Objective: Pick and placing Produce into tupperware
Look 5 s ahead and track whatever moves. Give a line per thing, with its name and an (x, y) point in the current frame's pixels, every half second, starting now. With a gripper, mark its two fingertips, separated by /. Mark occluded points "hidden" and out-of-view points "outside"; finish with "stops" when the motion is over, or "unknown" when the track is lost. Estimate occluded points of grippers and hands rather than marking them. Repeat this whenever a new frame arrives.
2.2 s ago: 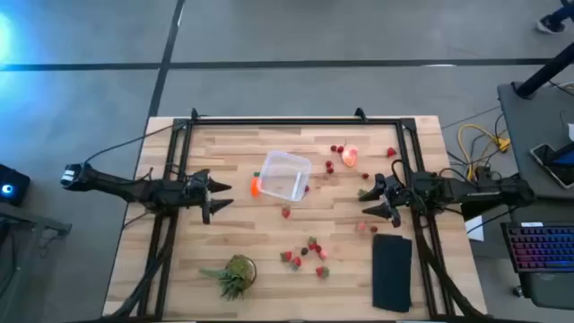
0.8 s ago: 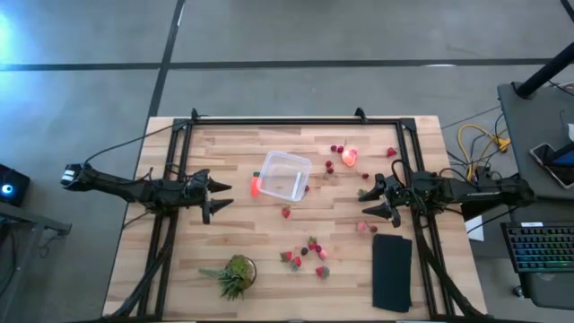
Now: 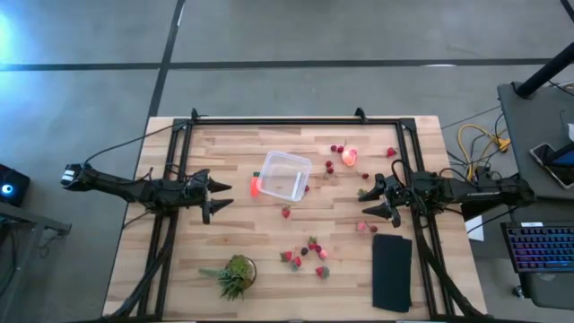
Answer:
robot's left gripper: (231, 188)/(233, 199) (231, 188)/(233, 199) (231, 188)/(233, 199) (231, 187)/(233, 199) (228, 174)/(231, 186) (208, 148)/(208, 152) (210, 148)/(210, 151) (211, 149)/(213, 152) (213, 151)/(211, 153) (215, 154)/(212, 154) (223, 156)/(227, 162)
robot's right gripper: (361, 211)/(358, 200) (361, 211)/(358, 200) (362, 209)/(358, 198) (374, 197)/(368, 185) (376, 159)/(374, 152) (378, 154)/(375, 150) (380, 150)/(377, 147) (386, 144)/(382, 142) (384, 153)/(377, 150) (371, 144)/(371, 141) (376, 146)/(384, 144)

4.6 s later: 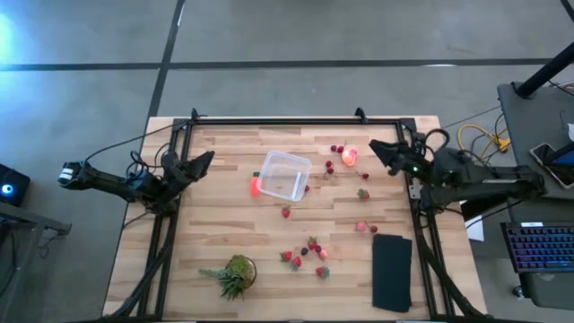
robot's left gripper: (215, 153)/(212, 154) (224, 157)/(230, 165) (215, 160)/(225, 166) (225, 182)/(234, 188) (223, 179)/(233, 185) (224, 178)/(234, 184) (223, 174)/(233, 179) (236, 165)/(246, 167) (245, 164)/(255, 165) (242, 152)/(252, 155) (234, 138)/(244, 143)
robot's right gripper: (368, 143)/(371, 141) (377, 147)/(388, 146) (386, 152)/(403, 153) (383, 149)/(401, 148) (386, 152)/(402, 147) (378, 155)/(391, 148) (375, 151)/(387, 145) (372, 144)/(385, 137) (377, 136)/(391, 132) (379, 141)/(393, 139) (379, 143)/(393, 145)

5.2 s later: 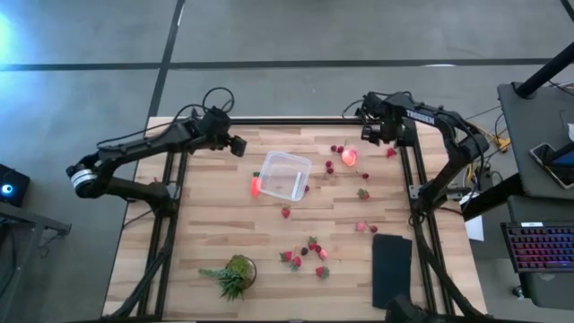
red strawberry: (391, 152) (391, 152) (391, 152) (391, 152) (391, 152) (390, 153) (390, 153) hidden hidden hidden (297, 179)
robot's left gripper: (231, 136)/(241, 140) (230, 133)/(240, 138) (232, 135)/(242, 141) (233, 134)/(242, 140) (233, 134)/(242, 140) (233, 134)/(242, 140) (233, 134)/(242, 140) (233, 134)/(243, 139) (237, 138)/(246, 141) (236, 146)/(244, 149) (239, 155)/(246, 161)
robot's right gripper: (381, 147)/(396, 149) (390, 156)/(403, 161) (385, 150)/(397, 156) (386, 149)/(397, 156) (387, 148)/(396, 155) (388, 149)/(395, 154) (384, 146)/(391, 150) (342, 146)/(350, 148) (303, 157)/(309, 154) (293, 175)/(300, 169) (296, 156)/(303, 142)

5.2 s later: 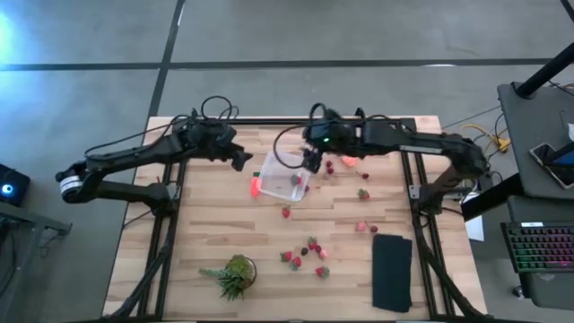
orange toy carrot: (256, 185) (256, 185) (256, 183) (256, 182) (259, 177) (259, 172) (258, 171) (259, 171) (260, 171) (263, 167) (279, 160)
robot's left gripper: (243, 147)/(251, 153) (246, 147)/(254, 152) (234, 173)/(243, 177) (248, 187)/(254, 194) (255, 183)/(263, 189) (257, 168)/(266, 175) (254, 173)/(264, 178) (257, 174)/(266, 179) (257, 172)/(264, 176) (244, 164)/(251, 168) (277, 157)/(282, 163)
robot's right gripper: (304, 144)/(312, 128) (329, 126)/(341, 113) (337, 113)/(352, 104) (339, 110)/(354, 103) (340, 113)/(355, 105) stops

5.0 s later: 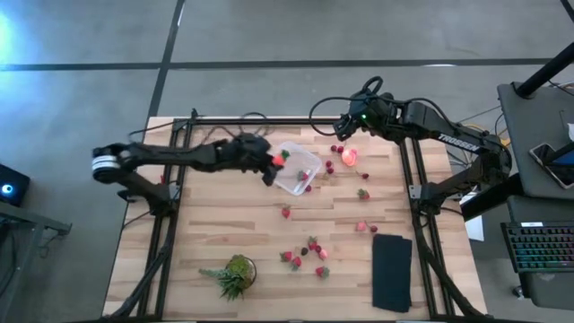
orange toy carrot: (279, 160) (285, 168) (291, 176) (292, 182) stops
robot's left gripper: (277, 157)/(282, 163) (285, 162)/(291, 168) (284, 155)/(293, 167) (276, 164)/(283, 177) (268, 162)/(275, 175) (267, 155)/(274, 168) (263, 150)/(270, 161) (266, 153)/(273, 165) stops
robot's right gripper: (343, 115)/(358, 107) (349, 122)/(365, 114) (347, 126)/(363, 116) (362, 129)/(377, 120) (363, 149)/(376, 145) (358, 155)/(370, 153) (368, 157)/(376, 155) (378, 187)/(392, 186) (371, 195)/(385, 191) (362, 196)/(375, 191) (360, 201)/(371, 194)

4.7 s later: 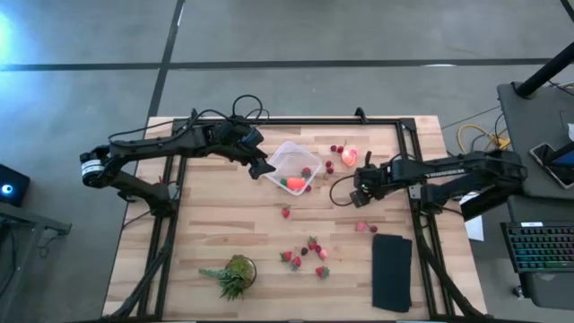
robot's left gripper: (267, 155)/(274, 166) (267, 155)/(274, 165) (266, 155)/(274, 165) (266, 155)/(274, 165) (263, 154)/(271, 164) (245, 154)/(253, 164) (241, 162)/(248, 172) (237, 171)/(242, 181) (237, 176)/(241, 183) (242, 171)/(239, 182) (228, 184)/(216, 200)
robot's right gripper: (360, 198)/(373, 193) (357, 200)/(368, 194) (357, 197)/(365, 192) (350, 194)/(357, 190) (310, 165)/(315, 161) (299, 168)/(306, 161) (299, 157)/(310, 146) (318, 170)/(329, 159) (356, 169)/(370, 163) stops

